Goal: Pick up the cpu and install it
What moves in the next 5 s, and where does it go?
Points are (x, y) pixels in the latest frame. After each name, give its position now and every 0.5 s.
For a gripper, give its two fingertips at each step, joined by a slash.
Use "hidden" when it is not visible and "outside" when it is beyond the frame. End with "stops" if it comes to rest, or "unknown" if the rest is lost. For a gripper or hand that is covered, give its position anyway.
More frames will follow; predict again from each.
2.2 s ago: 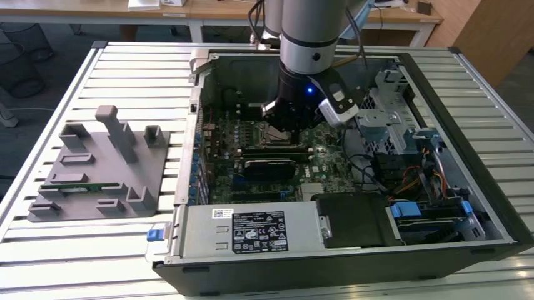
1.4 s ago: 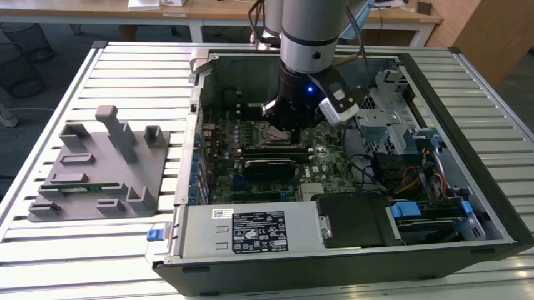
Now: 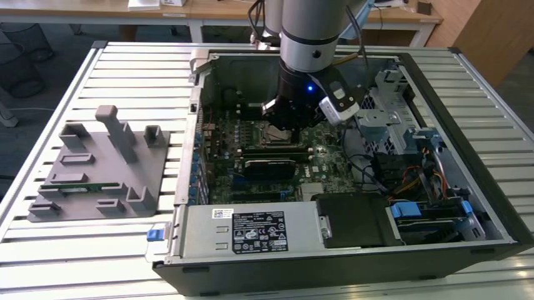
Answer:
gripper: (292, 144)/(292, 144) (288, 143)/(288, 143) (284, 143)/(284, 143) (284, 143)/(284, 143) (284, 143)/(284, 143) (284, 143)/(284, 143) (284, 143)/(284, 143) (280, 143)/(280, 143) stops

